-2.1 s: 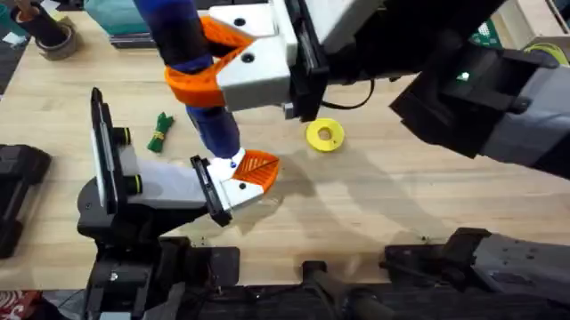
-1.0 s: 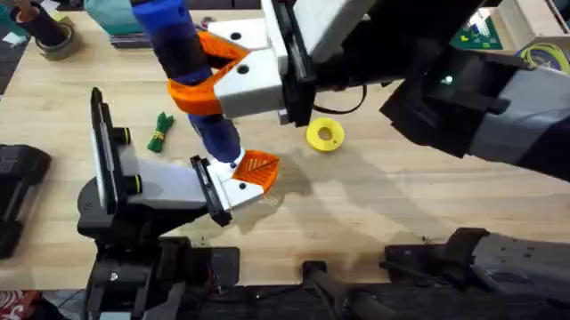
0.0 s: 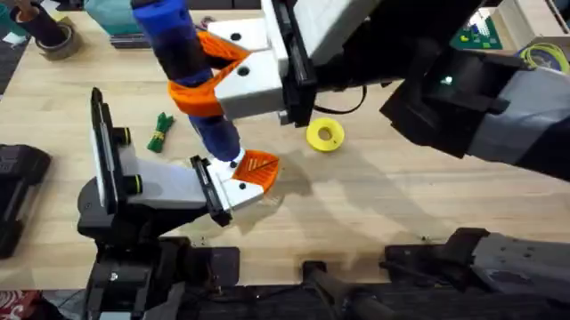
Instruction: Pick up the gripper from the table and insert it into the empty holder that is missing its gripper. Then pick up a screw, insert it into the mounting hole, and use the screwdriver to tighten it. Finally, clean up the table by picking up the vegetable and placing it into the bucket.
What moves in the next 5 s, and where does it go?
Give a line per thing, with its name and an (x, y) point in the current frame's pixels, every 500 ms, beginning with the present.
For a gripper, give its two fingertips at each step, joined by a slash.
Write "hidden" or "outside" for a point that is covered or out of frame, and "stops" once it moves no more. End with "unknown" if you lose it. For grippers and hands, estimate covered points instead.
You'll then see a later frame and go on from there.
blue electric screwdriver: (190, 76) (190, 79) (191, 80) (191, 82) (191, 80) (189, 63) (198, 41) (335, 7) (412, 38) (405, 86) (402, 104)
right gripper: (167, 84)/(175, 52) (169, 88)/(175, 55) (170, 90)/(177, 57) (171, 91)/(177, 58) (170, 89)/(177, 55) (163, 68)/(172, 35) (161, 27)/(171, 0) outside (390, 46)/(407, 18) (382, 101)/(392, 74) (388, 100)/(400, 72)

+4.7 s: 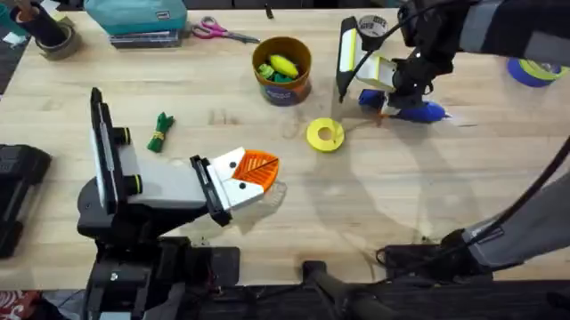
green toy vegetable bundle: (160, 132) (160, 132) (160, 132) hidden (160, 132) (160, 132) (160, 132) (159, 133) (157, 131) (158, 72) (186, 40)
left gripper: (278, 158)/(280, 161) (269, 143)/(287, 173) (248, 117)/(283, 157) (212, 90)/(256, 116) (188, 115)/(210, 130) (168, 122)/(198, 132) (148, 129)/(185, 134) (138, 135)/(172, 137) (151, 134)/(165, 136) (154, 76)/(165, 78) (179, 40)/(197, 45)
right gripper: (379, 123)/(387, 96) (395, 84)/(409, 56) (427, 70)/(461, 44) (465, 95)/(531, 78) (437, 125)/(501, 114) (438, 123)/(501, 113) stops

